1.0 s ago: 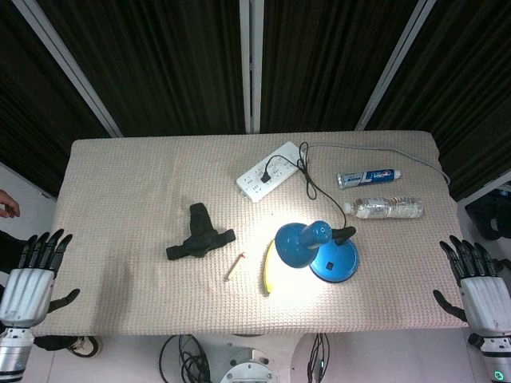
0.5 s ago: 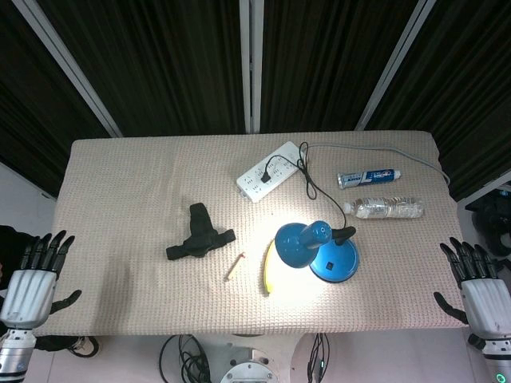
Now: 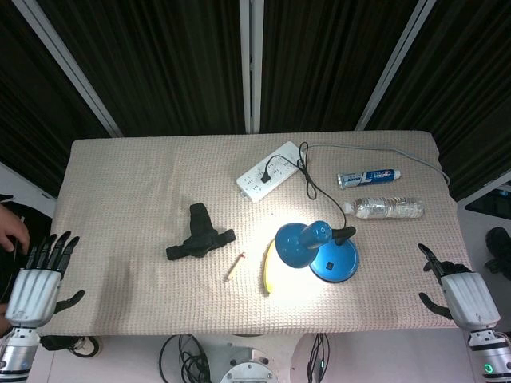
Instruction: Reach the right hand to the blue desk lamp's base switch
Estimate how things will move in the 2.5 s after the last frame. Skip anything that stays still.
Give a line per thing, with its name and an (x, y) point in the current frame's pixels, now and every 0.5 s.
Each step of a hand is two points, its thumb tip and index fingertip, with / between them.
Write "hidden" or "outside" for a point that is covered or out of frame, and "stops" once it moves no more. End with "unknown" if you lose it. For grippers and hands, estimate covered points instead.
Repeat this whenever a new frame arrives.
right robot hand: (420, 294)/(419, 245) (385, 295)/(370, 256) (359, 293)/(338, 264) (352, 292)/(330, 263) stops
human hand on the right: (11, 250)/(25, 253) (45, 196)/(53, 204) (23, 218)/(31, 228) (10, 239)/(20, 249) (15, 226)/(32, 234) (24, 222)/(40, 226)
human hand on the left: (10, 305)/(14, 314) (30, 221)/(32, 229) (25, 225)/(24, 232) outside outside outside

